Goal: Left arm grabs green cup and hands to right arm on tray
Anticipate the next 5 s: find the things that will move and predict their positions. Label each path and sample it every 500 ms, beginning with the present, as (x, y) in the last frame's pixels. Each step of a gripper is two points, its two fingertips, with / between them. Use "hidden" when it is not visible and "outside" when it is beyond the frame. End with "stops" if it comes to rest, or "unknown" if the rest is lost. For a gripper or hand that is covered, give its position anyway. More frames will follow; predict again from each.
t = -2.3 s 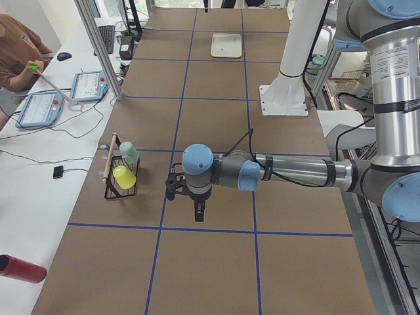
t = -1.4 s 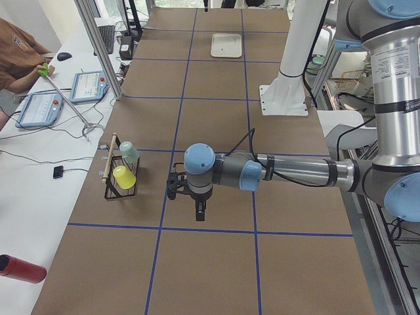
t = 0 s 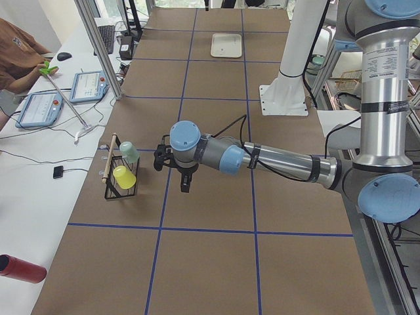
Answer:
pale green cup: (129, 152) (129, 152) (129, 152) (129, 152) (129, 152) (129, 152) (130, 153) (130, 153) (127, 150) (131, 137) (136, 122)
robot's left gripper: (186, 187)/(190, 166) (166, 160)/(169, 142) (149, 144)/(152, 128) (135, 148)/(139, 134) (131, 155)/(135, 141) (128, 155)/(132, 141) (127, 155)/(131, 141) (127, 156)/(130, 143) (125, 154)/(128, 143) (124, 143)/(127, 133) (133, 126)/(135, 116)

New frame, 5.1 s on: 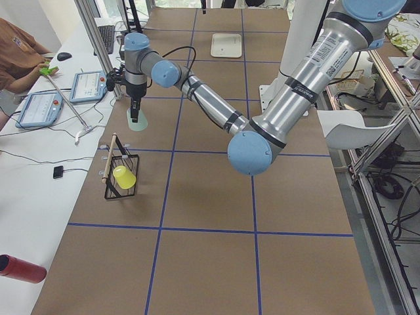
pale green cup: (137, 119) (167, 92) (187, 74) hidden hidden hidden hidden (217, 11) (219, 10) stops
robot's left gripper: (135, 123)/(137, 112) (165, 95)/(164, 84) (197, 69)/(192, 58) (205, 55)/(198, 43) (209, 39)/(200, 29) (218, 26)/(208, 18) (221, 24)/(210, 16) (222, 19)/(211, 11) (224, 18)/(213, 10) (225, 19)/(215, 11) (228, 20)/(215, 10)
robot's right gripper: (205, 13)/(204, 9) (200, 16)/(198, 11) (196, 27)/(196, 26) (200, 29)/(201, 34) (205, 24)/(206, 33) (211, 20)/(213, 35) (213, 17)/(215, 33) (217, 16)/(219, 31) (221, 15)/(223, 29) (223, 18)/(223, 24) (223, 20)/(223, 21)

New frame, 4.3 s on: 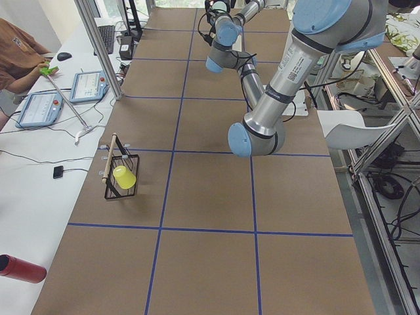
pale green cup: (220, 9) (220, 9) (221, 9) (218, 11) (215, 14) hidden hidden hidden (225, 41) stops
robot's left gripper: (224, 19)/(214, 10) (226, 19)/(216, 11) (229, 20)/(214, 9) (225, 25)/(211, 13) (216, 36)/(203, 22) (208, 44)/(196, 29) (206, 49)/(194, 34) stops
robot's right gripper: (222, 16)/(223, 26) (223, 20)/(223, 22) (223, 20)/(223, 20) (218, 19)/(218, 20) (214, 26)/(214, 26) (212, 33)/(212, 33) (218, 35)/(218, 35) (225, 38)/(225, 38) (226, 38)/(226, 38) (227, 37)/(227, 37) (227, 35)/(227, 33)

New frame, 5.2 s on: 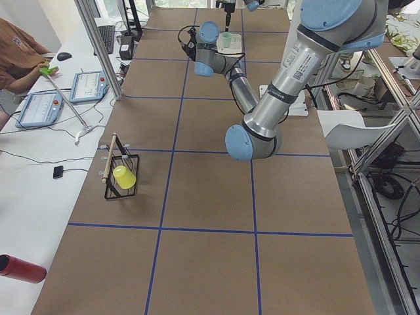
robot's left gripper: (205, 51)/(193, 37) (199, 62)/(189, 47) (184, 92)/(177, 75) (168, 137)/(170, 120) (173, 183)/(182, 165) (187, 197)/(195, 177) (194, 199)/(198, 176) (194, 201)/(198, 178) (196, 202)/(199, 180) (194, 209)/(197, 186) (195, 212)/(198, 189)
robot's right gripper: (226, 31)/(227, 29) (221, 21)/(221, 19) (210, 12)/(210, 9) (205, 7)/(205, 2) (207, 5)/outside (208, 4)/outside stops

